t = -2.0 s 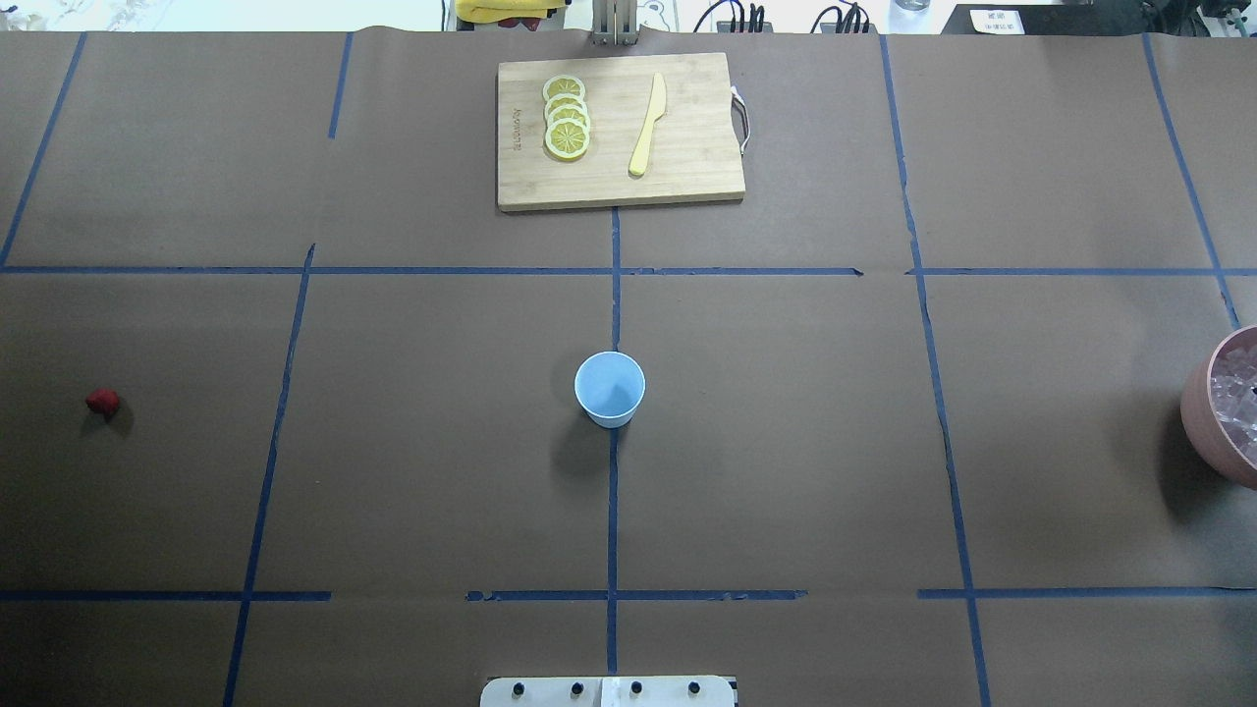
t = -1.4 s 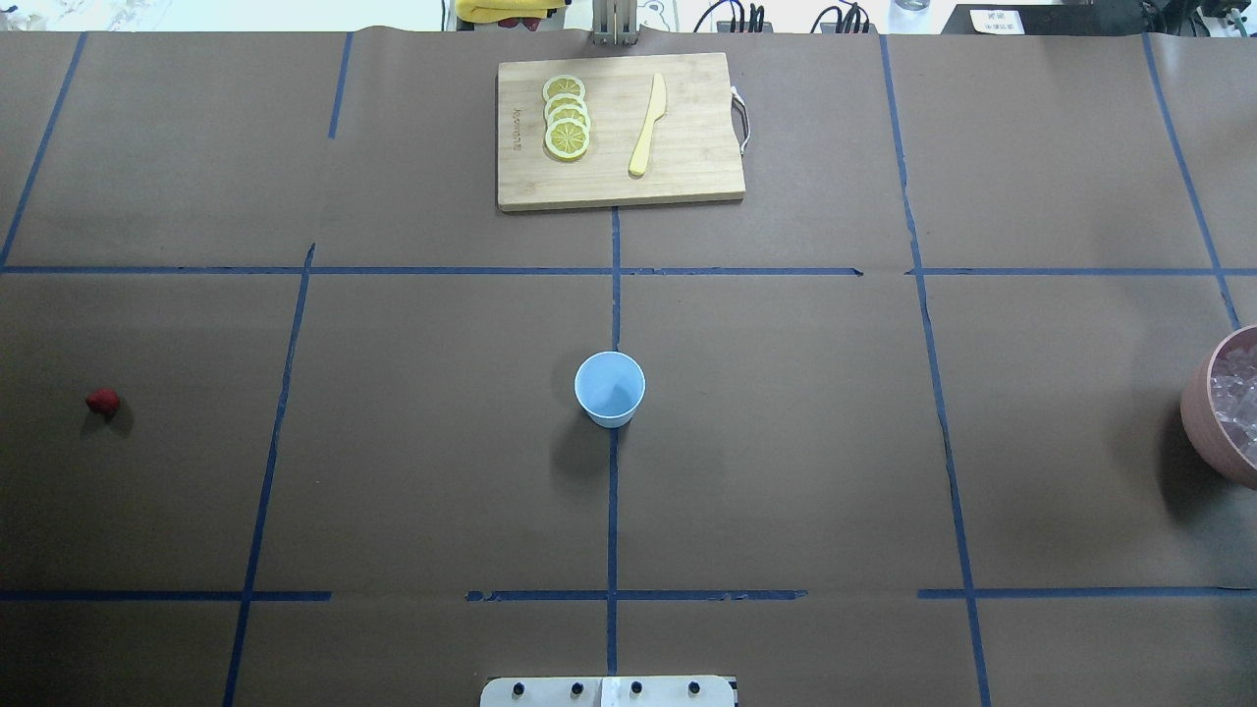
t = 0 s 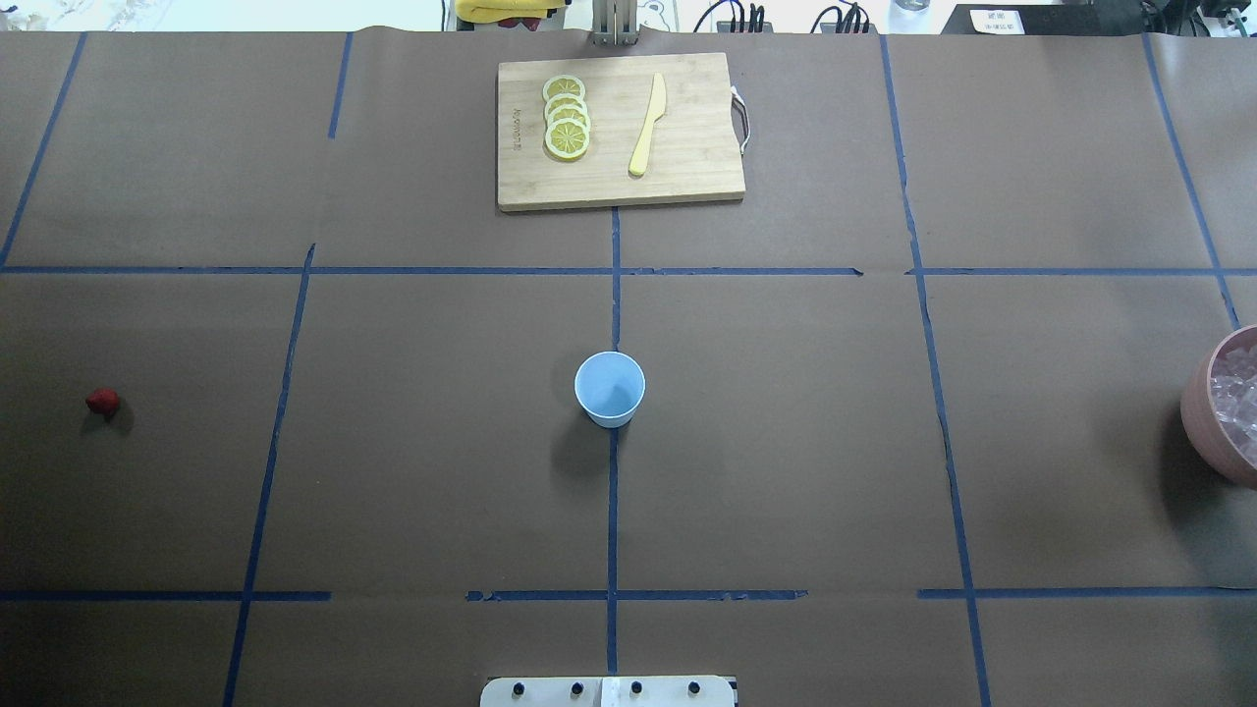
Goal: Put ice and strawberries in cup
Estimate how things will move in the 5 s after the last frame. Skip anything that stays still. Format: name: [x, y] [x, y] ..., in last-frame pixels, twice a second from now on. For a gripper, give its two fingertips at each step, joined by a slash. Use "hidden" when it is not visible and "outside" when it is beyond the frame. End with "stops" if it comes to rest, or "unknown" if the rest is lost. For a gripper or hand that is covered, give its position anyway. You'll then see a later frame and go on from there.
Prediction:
clear ice cube: hidden [1147, 240] [1052, 240] [874, 269] [704, 344] hidden hidden hidden hidden [619, 399] [619, 399]
black robot gripper: outside [1149, 249]/[1153, 238] [1049, 243]/[1066, 240] [862, 267]/[890, 267] [690, 344]/[719, 344] [595, 389]/[622, 389] [592, 389]/[620, 389] [583, 389]/[626, 389] [572, 389]/[637, 389] [621, 361]/[706, 363] [794, 335]/[862, 329]

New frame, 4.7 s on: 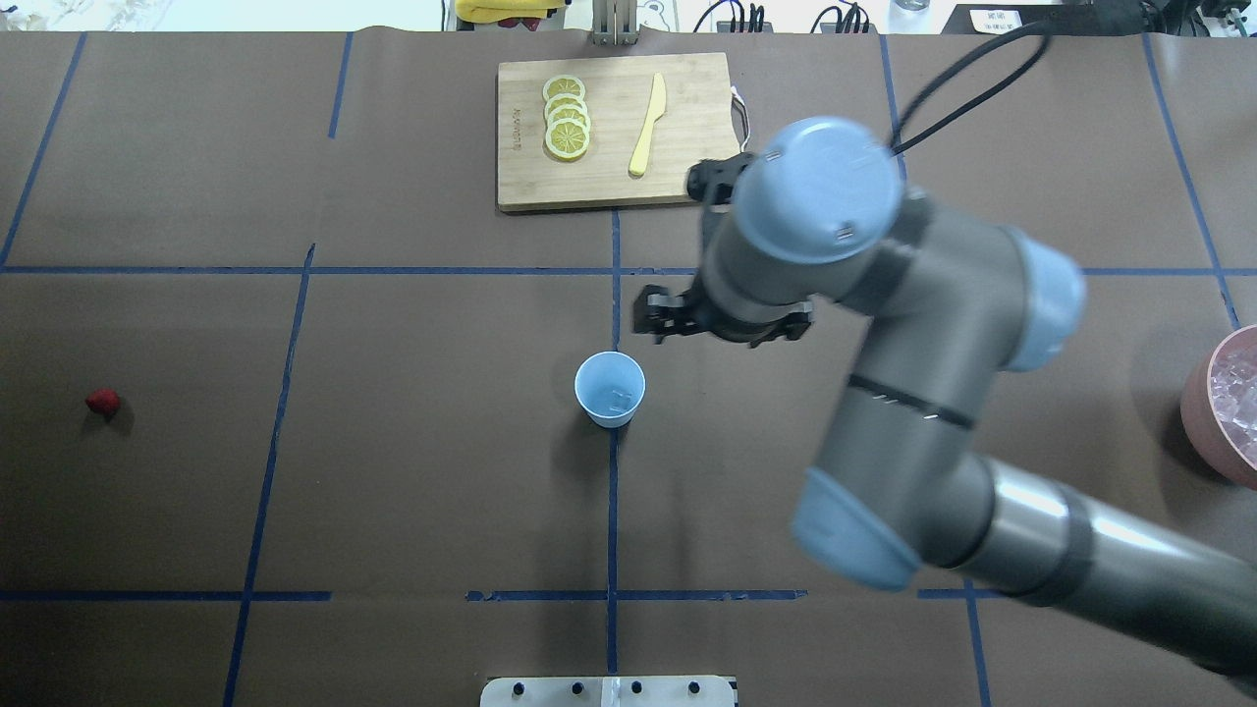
black robot gripper: [660, 340]/[754, 344] [923, 331]/[966, 315] [1179, 351]/[1201, 332] outside outside outside outside outside outside outside outside

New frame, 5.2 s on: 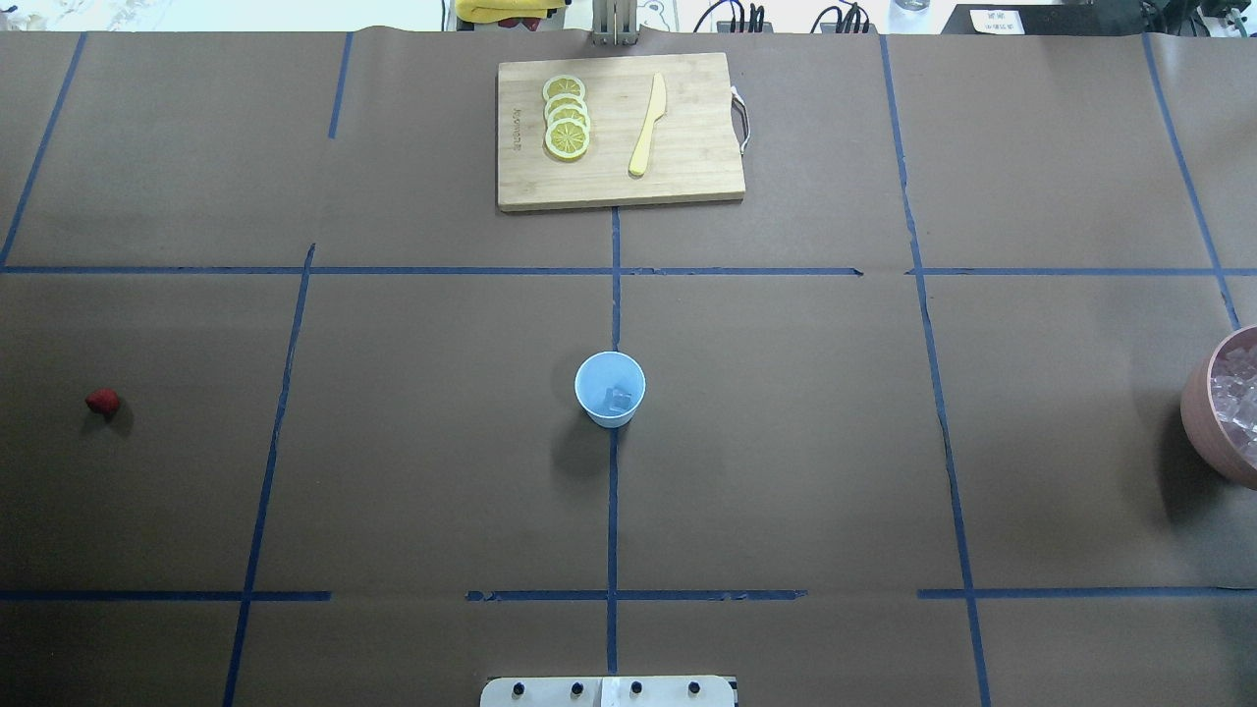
clear ice cube: hidden hidden [1214, 318] hidden hidden hidden hidden hidden hidden [601, 405] [601, 405]
black robot gripper: outside outside [1214, 340]/[1214, 324] [1030, 332]/[1041, 323] [844, 325]/[866, 322] [733, 340]/[759, 340] [656, 367]/[683, 367] [588, 392]/[615, 392] [569, 393]/[635, 393] [651, 361]/[742, 361] [917, 308]/[971, 288]

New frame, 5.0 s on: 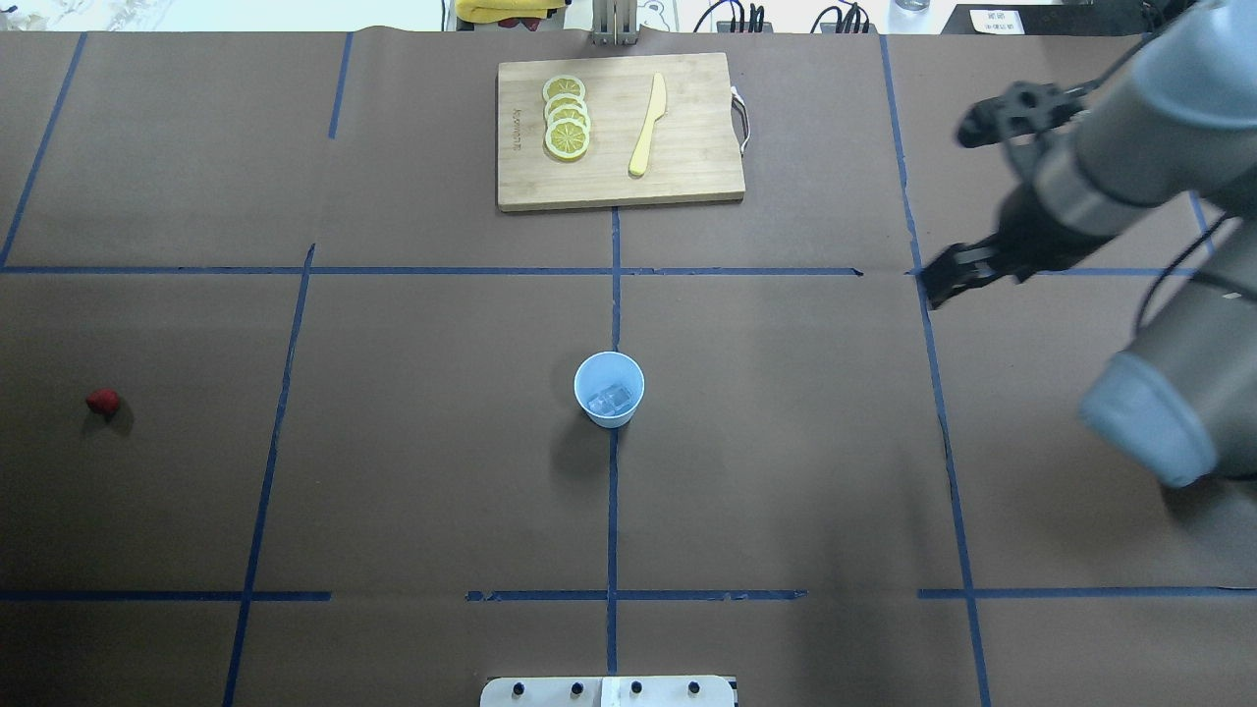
black robot gripper: [935, 304]/[986, 283] [1185, 327]/[1211, 307] outside outside outside outside outside outside outside outside outside

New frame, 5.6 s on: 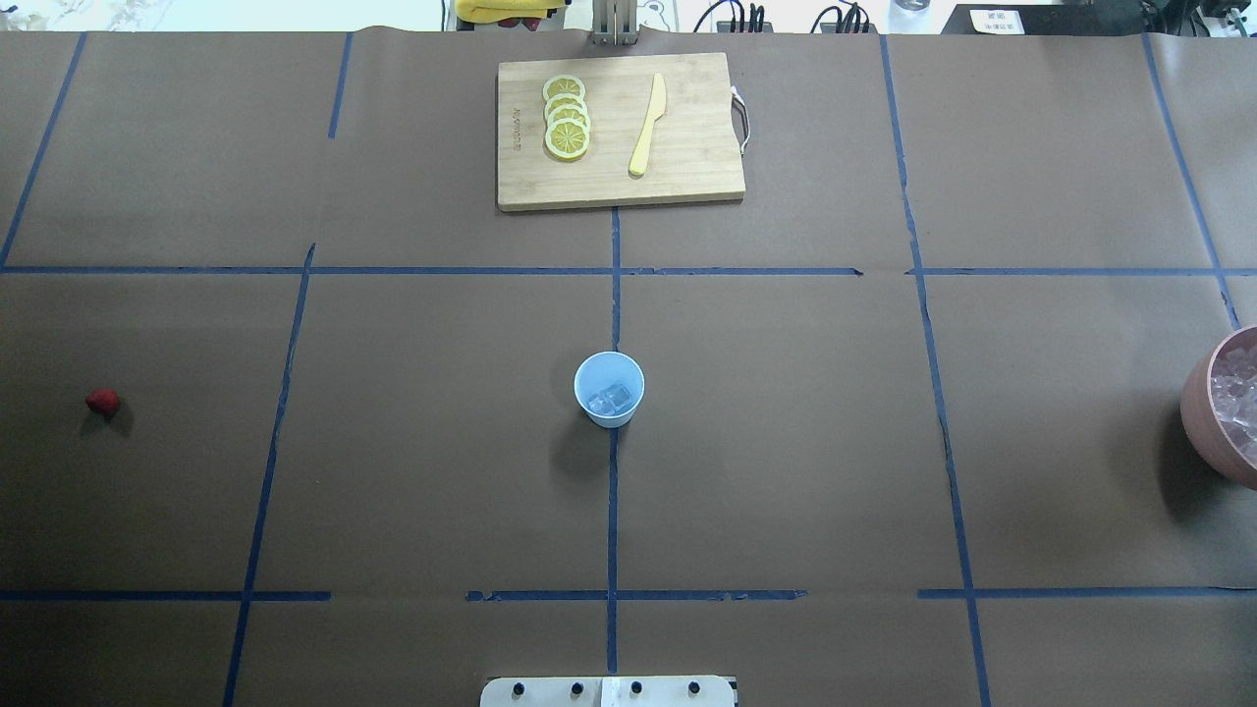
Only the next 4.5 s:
clear ice cube: hidden hidden [1153, 279] [925, 295] hidden hidden hidden hidden [609, 401] [609, 401]
black robot gripper: outside outside [1153, 291]/[1159, 277] [896, 306]/[918, 302] [729, 347]/[755, 346] [607, 386]/[634, 386] [578, 396]/[617, 396] [567, 386]/[644, 386] [646, 296]/[739, 296] [888, 222]/[974, 204]

